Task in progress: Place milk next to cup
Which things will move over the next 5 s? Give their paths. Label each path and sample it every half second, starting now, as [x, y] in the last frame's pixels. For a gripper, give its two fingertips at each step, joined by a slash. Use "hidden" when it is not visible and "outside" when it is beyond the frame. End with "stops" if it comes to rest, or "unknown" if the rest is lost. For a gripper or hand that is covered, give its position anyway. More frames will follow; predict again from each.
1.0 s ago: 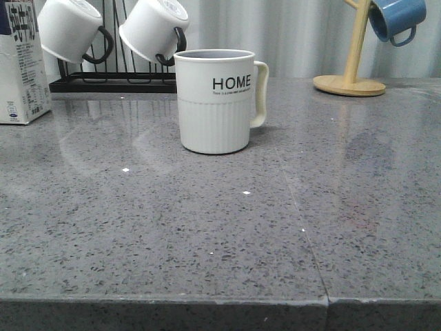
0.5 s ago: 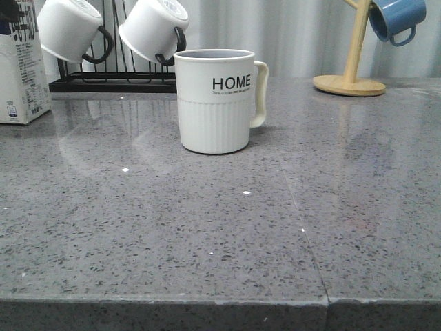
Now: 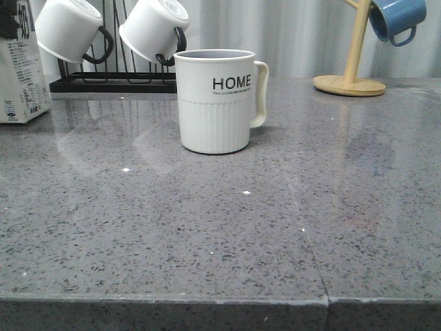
blue and white milk carton: [15, 58] [56, 43] [143, 66] [150, 70] stops
robot's left gripper: outside/[17, 26] outside [139, 18]/[172, 15] [140, 34]/[193, 28] outside outside stops

